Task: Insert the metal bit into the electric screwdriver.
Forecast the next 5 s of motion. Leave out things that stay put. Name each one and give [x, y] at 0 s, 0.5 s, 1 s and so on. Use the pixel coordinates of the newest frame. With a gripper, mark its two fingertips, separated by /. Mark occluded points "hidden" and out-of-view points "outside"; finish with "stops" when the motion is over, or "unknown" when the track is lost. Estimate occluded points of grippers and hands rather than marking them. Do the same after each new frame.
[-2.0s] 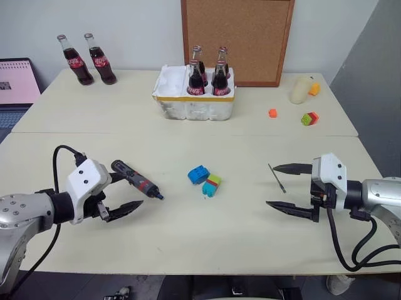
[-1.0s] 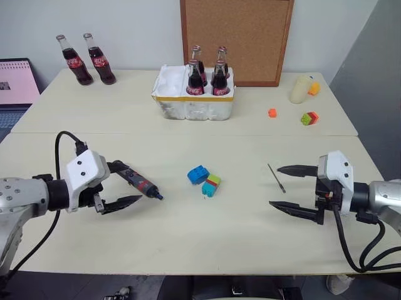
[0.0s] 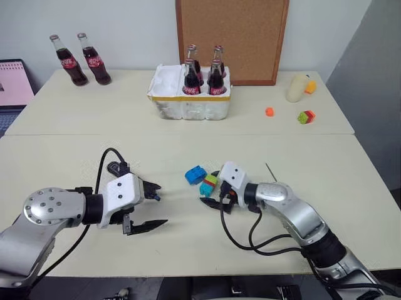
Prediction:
teal, red and green block stack: [209, 185] [228, 180] [301, 167] [323, 160] stops
blue toy block: [198, 174] [198, 174] hidden hidden [198, 174] [197, 173] [193, 171] [189, 168] [187, 166] [187, 164] [241, 146]
left gripper: [162, 187]/[168, 220] [175, 184]/[182, 217] [223, 170]/[229, 203] [231, 165]/[238, 197] [191, 161]/[200, 191] [166, 166]/[175, 196] [167, 168]/[175, 198] [159, 164]/[169, 193] [155, 161]/[166, 189] [159, 161]/[169, 189] [188, 148]/[199, 178]
right gripper: [211, 174]/[200, 198] [230, 172]/[220, 189] [298, 160]/[293, 171] [323, 154]/[320, 163] [287, 152]/[275, 156] [221, 156]/[210, 179] [195, 166]/[186, 186] [193, 162]/[181, 178] [187, 161]/[174, 172] [188, 161]/[179, 168] [241, 143]/[232, 151]

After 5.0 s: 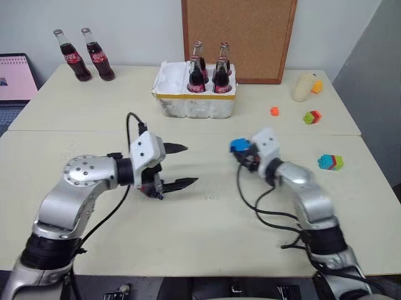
blue toy block: [241, 146] [325, 179] [336, 184] [337, 186] [337, 186] [337, 186] [337, 186] [337, 186] [337, 186] [337, 186] hidden
black electric screwdriver: [131, 181] [131, 181] [131, 181] [131, 181] [131, 181] [131, 181] [131, 181] [131, 181] [134, 181] [154, 186] [207, 155]
left gripper: [188, 148]/[199, 178] [240, 160]/[245, 195] [240, 159]/[244, 194] [218, 152]/[221, 185] [182, 165]/[175, 197] [155, 178]/[138, 207] [156, 181]/[137, 208] [157, 183]/[141, 205] [155, 187]/[145, 199] [173, 186]/[168, 197] [221, 134]/[226, 148]
right gripper: [241, 143]/[232, 151] [324, 175]/[315, 181] [337, 174]/[323, 178] [351, 163]/[320, 175] [294, 172]/[276, 197] [247, 180]/[240, 216] [245, 184]/[238, 221] [243, 187]/[236, 225] [246, 187]/[238, 225] [254, 182]/[246, 219] [271, 151]/[258, 187]

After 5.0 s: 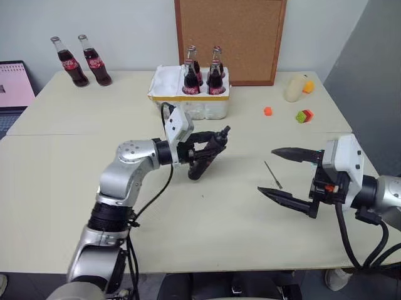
black electric screwdriver: [207, 155] [217, 156] [209, 160] [214, 153] [222, 142] [223, 146] [225, 145] [225, 145] [228, 160] [222, 165] [221, 167]
long metal bit: [273, 176] [273, 176] [273, 176] [273, 176] [273, 176] [273, 176] [275, 172] [277, 154] [264, 130] [246, 112] [234, 112]
left gripper: [221, 134]/[226, 148] [222, 134]/[232, 142] [209, 141]/[219, 150] [214, 134]/[224, 143] [223, 124]/[234, 132] [224, 127]/[235, 135] [225, 126]/[236, 135] [225, 125]/[236, 134] [231, 140]/[240, 153] [225, 147]/[233, 159] [223, 148]/[230, 161]
right gripper: [271, 151]/[258, 187] [261, 157]/[249, 193] [260, 157]/[249, 192] [273, 158]/[258, 184] [284, 165]/[267, 179] [280, 168]/[270, 176] [277, 169]/[273, 172] [278, 152]/[276, 155] [266, 128]/[262, 131] [247, 109]/[244, 113] [234, 109]/[231, 114]

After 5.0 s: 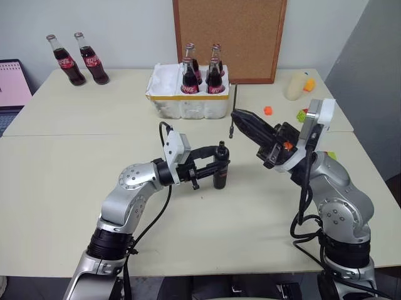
black electric screwdriver: [221, 167] [221, 167] [221, 167] [221, 167] [221, 167] [221, 167] [221, 167] [221, 167] [215, 162] [187, 151] [188, 170]
long metal bit: [234, 112] [220, 117] [226, 120] [226, 120] [224, 123] [224, 127] [225, 129] [227, 129] [226, 123] [220, 135] [230, 187]
left gripper: [223, 148]/[230, 161] [224, 149]/[231, 163] [224, 149]/[231, 163] [224, 149]/[231, 163] [224, 149]/[232, 163] [224, 150]/[232, 163] [224, 150]/[231, 164] [224, 150]/[231, 164] [220, 144]/[227, 157] [202, 140]/[204, 151] [205, 170]/[200, 181]
right gripper: [234, 109]/[231, 114] [221, 114]/[218, 119] [227, 119]/[224, 123] [227, 118]/[224, 122] [225, 121]/[222, 126] [226, 124]/[222, 129] [225, 134]/[222, 138] [226, 141]/[219, 151] [258, 121]/[238, 143] [283, 125]/[263, 156] [279, 167]/[269, 202]

